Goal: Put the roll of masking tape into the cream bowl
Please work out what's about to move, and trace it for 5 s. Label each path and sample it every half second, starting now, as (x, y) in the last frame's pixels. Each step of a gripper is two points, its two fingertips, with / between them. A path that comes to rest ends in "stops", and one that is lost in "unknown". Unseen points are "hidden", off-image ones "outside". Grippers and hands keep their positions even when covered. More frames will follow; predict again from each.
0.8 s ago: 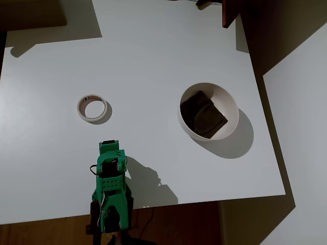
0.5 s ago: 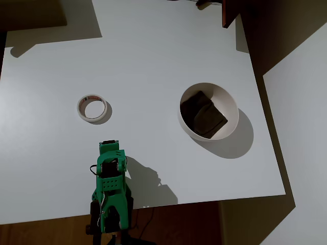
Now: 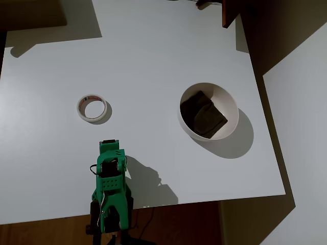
roll of masking tape: (92, 108) (92, 108) (92, 108) (92, 108) (92, 108) (92, 108) (93, 108) (94, 103) (106, 97) (150, 98) (203, 101)
gripper: (111, 144)/(111, 144) (106, 136)/(106, 135) (101, 129)/(100, 117) (99, 123)/(98, 113) (97, 123)/(97, 113) (98, 126)/(98, 116) (96, 123)/(96, 120) (95, 121)/(95, 119) (101, 106)/(101, 104) (143, 113)/(145, 111) (194, 108)/(196, 107)

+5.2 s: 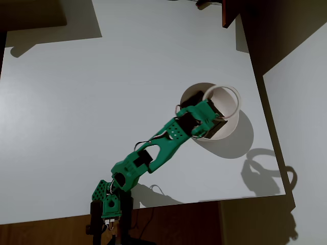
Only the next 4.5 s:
roll of masking tape: (222, 102) (224, 120) (214, 114) (208, 116) stops
gripper: (209, 111)/(211, 110) (214, 127)/(215, 126) (203, 120)/(204, 119) (208, 116)/(214, 113) (166, 89)/(166, 89) (102, 104)/(102, 104) (107, 126)/(107, 126) (109, 138)/(109, 138) (109, 145)/(109, 145) (109, 145)/(109, 145)

